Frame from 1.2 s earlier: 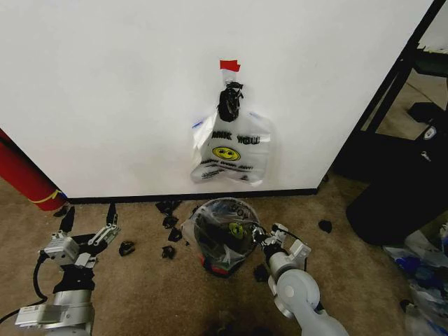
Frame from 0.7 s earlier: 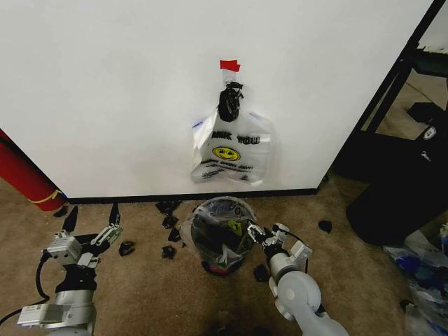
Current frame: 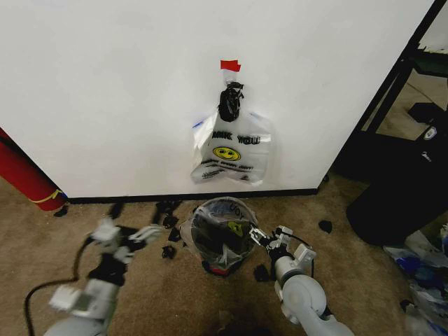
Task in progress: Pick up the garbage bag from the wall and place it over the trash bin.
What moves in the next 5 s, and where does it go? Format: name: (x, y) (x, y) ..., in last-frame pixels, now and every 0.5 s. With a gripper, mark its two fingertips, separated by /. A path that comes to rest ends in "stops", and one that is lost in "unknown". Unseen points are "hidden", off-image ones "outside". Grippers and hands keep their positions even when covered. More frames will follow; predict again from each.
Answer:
robot's left gripper: (131, 196)/(165, 203) (190, 217)/(213, 239) (208, 205)/(228, 225) (226, 198)/(242, 220) (227, 196)/(242, 217) (229, 198)/(243, 219) (235, 197)/(249, 218) (241, 195)/(255, 217) (239, 191)/(255, 213) (233, 199)/(248, 220) (233, 198)/(247, 218)
robot's right gripper: (270, 231)/(251, 222) (260, 225)/(241, 217) (263, 229)/(243, 221) (270, 229)/(250, 221) stops

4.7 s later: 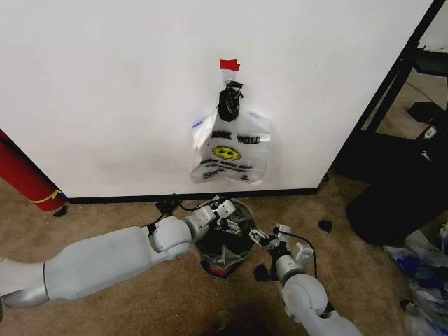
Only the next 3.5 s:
robot's left gripper: (231, 199)/(246, 220) (235, 198)/(249, 219) (239, 197)/(253, 218) (240, 197)/(254, 218) (239, 197)/(254, 217) (236, 197)/(254, 217) (176, 171)/(202, 179) (103, 202)/(134, 198)
robot's right gripper: (272, 228)/(251, 223) (272, 227)/(251, 223) (272, 226)/(250, 223) (270, 220)/(247, 223) (268, 220)/(245, 226) (272, 224)/(249, 227) (287, 217)/(261, 218) (333, 226)/(301, 224)

